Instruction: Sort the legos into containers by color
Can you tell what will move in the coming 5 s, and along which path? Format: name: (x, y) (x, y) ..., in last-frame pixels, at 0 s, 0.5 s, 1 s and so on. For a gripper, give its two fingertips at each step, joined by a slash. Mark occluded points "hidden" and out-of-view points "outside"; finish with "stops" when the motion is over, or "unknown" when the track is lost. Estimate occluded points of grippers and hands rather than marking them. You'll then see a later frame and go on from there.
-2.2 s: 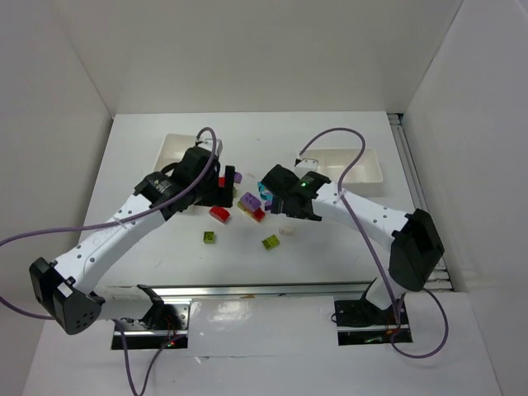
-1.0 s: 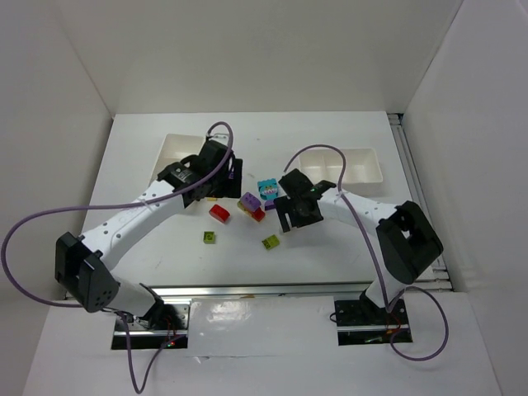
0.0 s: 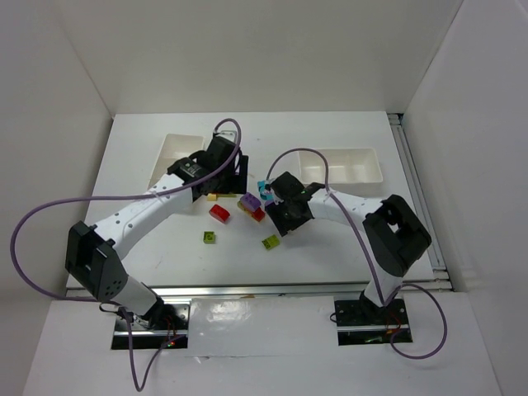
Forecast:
lime green brick: (271, 242) (271, 242) (271, 242) (271, 242) (271, 242) (271, 242) (271, 242) hidden hidden (337, 165) (338, 168)
robot's left gripper: (215, 183)/(242, 186) (215, 181)/(243, 183) (214, 179)/(242, 182) (216, 181)/(244, 184) (206, 175)/(235, 176) (183, 207)/(210, 200) (184, 209)/(211, 202) (186, 209)/(213, 202) (188, 204)/(215, 198) stops
robot's right gripper: (282, 233)/(295, 225) (288, 213)/(294, 210) (352, 154)/(358, 157) (358, 149)/(377, 160) (333, 148)/(352, 153) (256, 244)/(277, 231) (262, 253)/(282, 239) (265, 246)/(276, 238) (307, 165)/(322, 165) (328, 159)/(345, 162) (310, 166)/(332, 167)

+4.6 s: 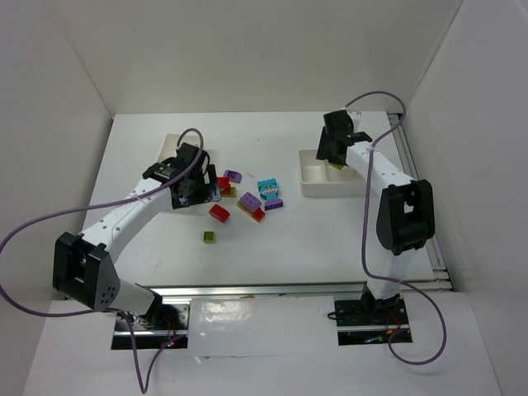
lime green square brick: (210, 238) (210, 238) (210, 238) (210, 238) (264, 199) (319, 168) (339, 169) (337, 175) hidden hidden (338, 174)
robot's left gripper: (189, 204)/(216, 199) (185, 206)/(211, 200) (189, 239)/(214, 235) (204, 240)/(214, 239) (248, 206)/(256, 207) (320, 174)/(327, 174) (338, 161)/(344, 161) (331, 164)/(349, 166) (282, 146)/(305, 146) (181, 157)/(207, 149) (177, 162)/(202, 155)
robot's right gripper: (327, 158)/(348, 163) (295, 170)/(319, 170) (281, 185)/(306, 184) (286, 182)/(312, 182) (324, 167)/(349, 175) (360, 172)/(380, 192) (371, 176)/(389, 198) (363, 180)/(383, 199) (345, 174)/(367, 188) (260, 190)/(283, 184) (244, 197)/(266, 186)

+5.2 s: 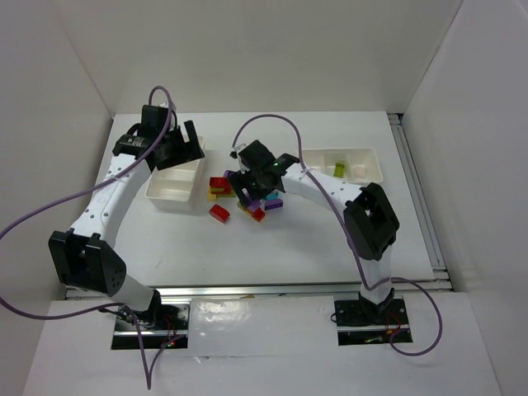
rounded purple brick: (250, 201) (252, 201) (252, 187) (277, 151) (272, 150) (268, 155) (276, 149) (294, 155) (314, 163) (311, 176) (309, 178)
long yellow plate: (249, 212) (249, 212) (247, 199) (258, 162) (254, 162) (249, 168) (244, 173) (244, 175) (244, 178) (244, 184) (253, 197)
rounded red brick: (251, 208) (251, 208) (249, 194) (267, 157) (262, 157) (259, 162) (254, 168) (253, 171) (253, 174) (252, 180) hidden
small red brick: (258, 215) (258, 215) (255, 203) (268, 170) (263, 171) (258, 175) (252, 177) (253, 180) (254, 183) (253, 188) (254, 207)
small lime green brick: (242, 205) (243, 204) (241, 189) (257, 148) (251, 148) hidden hidden hidden hidden hidden hidden
robot's left gripper: (177, 162)/(202, 155) (176, 164)/(202, 157) (189, 161)/(208, 154) (237, 170)/(244, 167) (256, 167)/(260, 165) (262, 164)/(262, 162) (259, 164)/(259, 163) (255, 155)/(258, 153) (254, 173)/(260, 171) (250, 179)/(256, 178) (246, 198)/(263, 199)
robot's right gripper: (243, 203)/(262, 191) (248, 205)/(258, 199) (251, 186)/(258, 182) (275, 154)/(278, 155) (271, 152)/(273, 153) (267, 156)/(269, 157) (272, 153)/(274, 154) (310, 139)/(318, 143) (313, 161)/(322, 163) (309, 157)/(327, 160) (312, 152)/(332, 155)

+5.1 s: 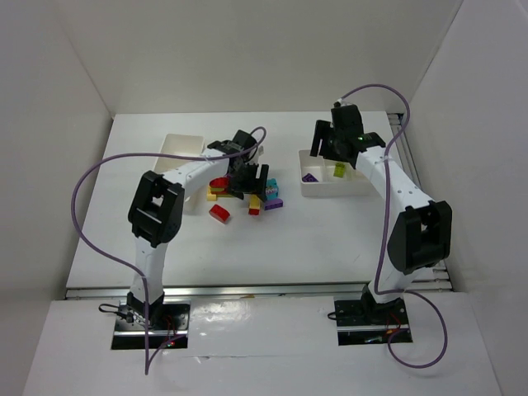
long yellow plate: (255, 200) (254, 206) (255, 207) (255, 207) (256, 205) (274, 175) (263, 172) (260, 173) (259, 175) (272, 169) (277, 172)
rounded red brick: hidden hidden hidden hidden hidden (264, 178) (251, 177) (249, 178) (248, 183) (222, 178) (198, 143)
small red brick: (254, 211) (257, 218) (257, 219) (257, 219) (258, 217) (270, 187) (261, 186) (261, 186) (260, 188) (269, 180) (274, 183)
small lime green brick: hidden hidden hidden hidden hidden (265, 166) (251, 164) (248, 165) (248, 167) (263, 160) (269, 163)
robot's left gripper: (243, 198)/(264, 200) (241, 182)/(262, 183) (202, 160)/(223, 155) (193, 168)/(213, 161) (194, 169)/(213, 162) (224, 179)/(235, 177) (243, 187)/(247, 186) (249, 181)/(251, 181) (248, 183)/(249, 183) (219, 176)/(224, 174) (191, 143)/(199, 139)
robot's right gripper: (312, 152)/(331, 155) (297, 159)/(316, 160) (249, 202)/(270, 196) (246, 210)/(262, 205) (251, 208)/(259, 206) (270, 172)/(275, 173) (260, 171)/(262, 172) (257, 174)/(258, 175) (257, 175)/(259, 177) (268, 168)/(272, 170) (272, 172)/(278, 174)

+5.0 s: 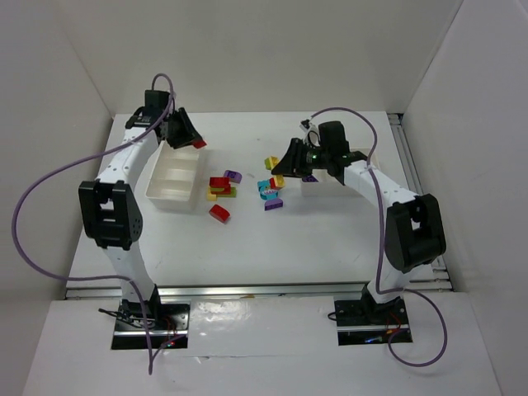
long yellow plate: (277, 172) (277, 172) (270, 169) (266, 166) (264, 163) (263, 161) (272, 164) (274, 166) (273, 166) (271, 172) (273, 172)
rounded red brick: (198, 143) (188, 153) (189, 156) hidden hidden hidden hidden (190, 157) stops
small red brick: (274, 183) (274, 183) (267, 180) (260, 178) (254, 176) (247, 173) (214, 150) (192, 148) (190, 155) (190, 155) hidden
small lime green brick: (269, 163) (269, 164) (261, 161) (256, 157) (255, 154) (254, 152) (263, 155) (266, 157) (265, 158) (261, 165) (262, 164)
robot's left gripper: (191, 143)/(199, 139) (177, 143)/(194, 134) (201, 148)/(216, 142) (254, 178)/(258, 177) (258, 175)/(259, 175) (248, 177)/(250, 176) (205, 147)/(210, 144) (188, 151)/(194, 148) (182, 152)/(200, 142) (226, 153)/(236, 150) (253, 163)/(257, 163)
robot's right gripper: (272, 172)/(278, 174) (273, 172)/(279, 174) (266, 170)/(272, 171) (256, 162)/(259, 164) (255, 160)/(256, 162) (260, 160)/(263, 163) (268, 165)/(272, 167) (270, 167)/(275, 169) (269, 166)/(274, 168) (267, 173)/(271, 174) (270, 173)/(273, 174)

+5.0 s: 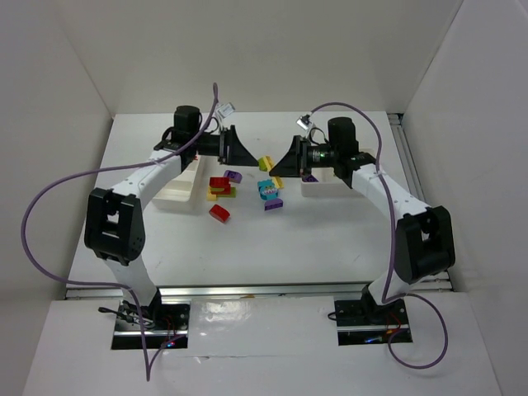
long yellow plate: (273, 172) (271, 174) (268, 182) (265, 191) (260, 201) (252, 211) stops
small lime green brick: (262, 164) (261, 167) (255, 156) (250, 145) (249, 137) (260, 136) (297, 141) (329, 157) (339, 162) (339, 167) hidden
robot's left gripper: (254, 164)/(258, 163) (260, 165)/(261, 166) (258, 167)/(258, 167) (238, 161)/(240, 160) (244, 138)/(247, 136) (254, 138)/(257, 136) (312, 139)/(315, 137) (327, 160)/(331, 158) (334, 160)/(343, 154) (321, 159)/(333, 153) (210, 114)/(228, 107)
robot's right gripper: (270, 173)/(273, 174) (269, 175)/(271, 176) (270, 175)/(273, 176) (268, 177)/(274, 178) (257, 202)/(266, 202) (267, 192)/(278, 192) (335, 156)/(354, 164) (357, 159)/(375, 172) (362, 160)/(380, 173) (350, 158)/(368, 169) (263, 188)/(283, 185)

